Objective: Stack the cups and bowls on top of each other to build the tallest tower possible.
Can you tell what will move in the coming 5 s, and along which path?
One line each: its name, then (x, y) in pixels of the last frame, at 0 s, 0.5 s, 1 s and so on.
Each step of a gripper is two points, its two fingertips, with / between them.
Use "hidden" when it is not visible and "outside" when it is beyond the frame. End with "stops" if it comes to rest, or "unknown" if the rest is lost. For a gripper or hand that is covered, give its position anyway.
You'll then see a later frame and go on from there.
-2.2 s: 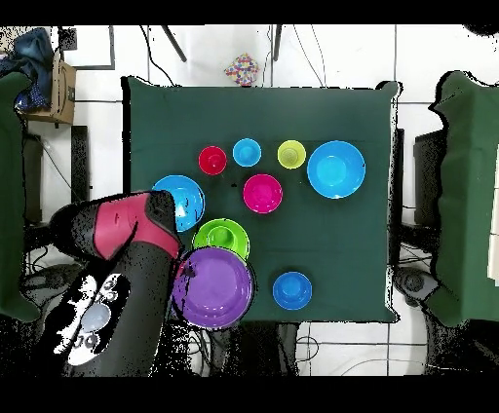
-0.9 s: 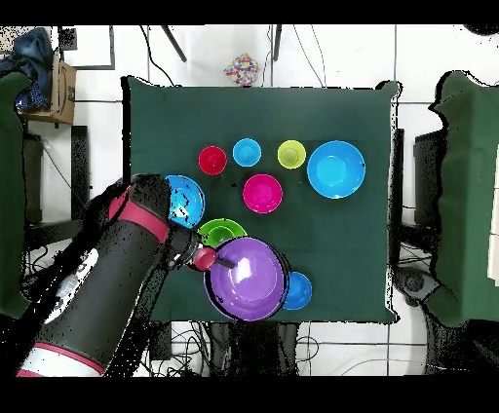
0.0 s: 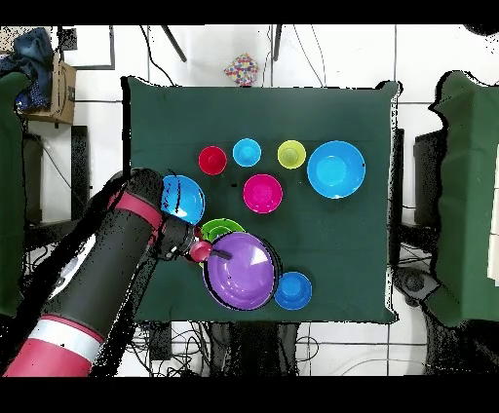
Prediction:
purple bowl: (241, 270) (237, 267) (231, 263) (227, 250) (223, 237) (218, 233) (215, 234) (211, 240) (210, 245) stops
gripper: (229, 254)/(229, 254) (226, 250)/(226, 250) (219, 247)/(219, 247) (214, 233)/(214, 233) (208, 219)/(208, 219) (203, 214)/(203, 214) (201, 214)/(201, 214) (197, 218)/(198, 218) (195, 223)/(195, 224) stops

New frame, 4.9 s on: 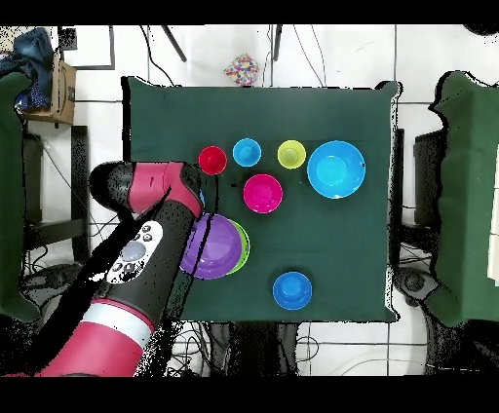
purple bowl: (209, 246) (209, 248) (210, 249) (213, 250) (218, 251) (223, 253) (226, 254) (243, 259) (257, 264) (266, 267) (266, 267)
gripper: (194, 224)/(195, 225) (194, 226)/(194, 226) (193, 226)/(193, 226) (197, 227)/(197, 228) (202, 229)/(202, 229) (206, 231)/(206, 231) (210, 233)/(210, 233) (208, 228)/(215, 238) (211, 228)/(219, 239) (212, 228)/(220, 239) (220, 214)/(229, 225)

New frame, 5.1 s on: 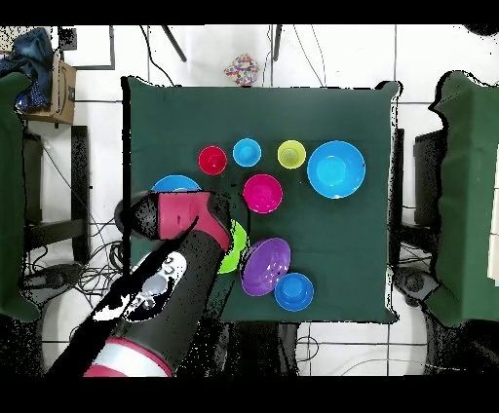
gripper: (222, 212)/(232, 223) (233, 229)/(242, 244) (217, 245)/(227, 262) (186, 236)/(196, 256) (196, 192)/(199, 212) (199, 204)/(208, 221) (188, 230)/(202, 243) (199, 238)/(213, 250) (223, 234)/(236, 244) (227, 241)/(240, 251) (230, 242)/(243, 252)

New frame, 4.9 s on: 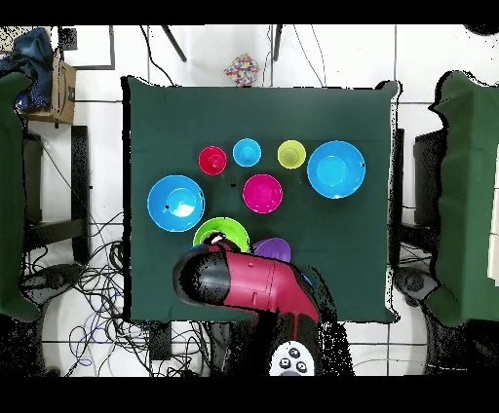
gripper: (230, 242)/(243, 252) (226, 243)/(239, 253) (221, 237)/(236, 247) (219, 226)/(234, 237) (221, 215)/(236, 225) (226, 212)/(240, 222) (232, 202)/(246, 212) (235, 209)/(248, 218) (235, 214)/(248, 223) (236, 220)/(249, 228) (237, 223)/(249, 231)

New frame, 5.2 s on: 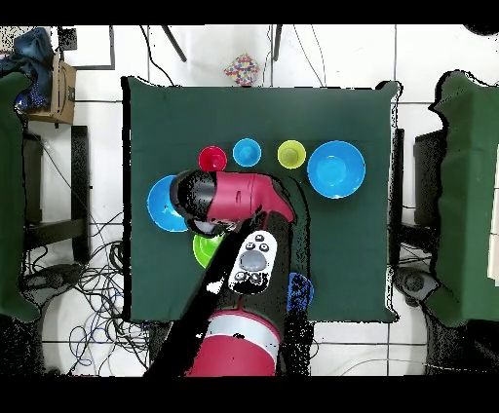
gripper: (232, 221)/(244, 229) (227, 216)/(240, 224) (223, 217)/(235, 226) (228, 215)/(240, 226) (226, 214)/(238, 224) (222, 215)/(234, 225) (220, 215)/(232, 225) (222, 216)/(234, 227) (226, 215)/(237, 226) (231, 214)/(243, 225) (228, 235)/(240, 248)

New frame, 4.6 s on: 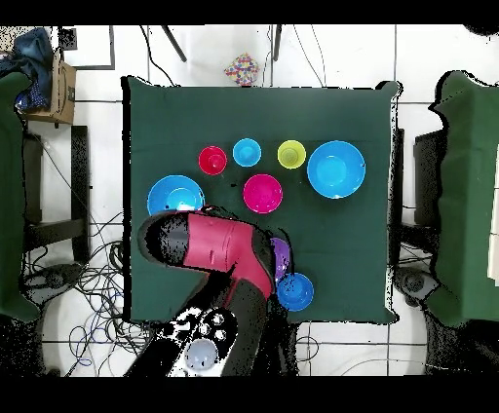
gripper: (231, 220)/(243, 232) (228, 238)/(240, 252) (240, 235)/(252, 252) (271, 221)/(280, 237) (264, 229)/(276, 242) (251, 242)/(264, 252) (252, 236)/(265, 246) (278, 236)/(291, 247) (281, 250)/(295, 261) (266, 251)/(279, 261) (252, 253)/(265, 262)

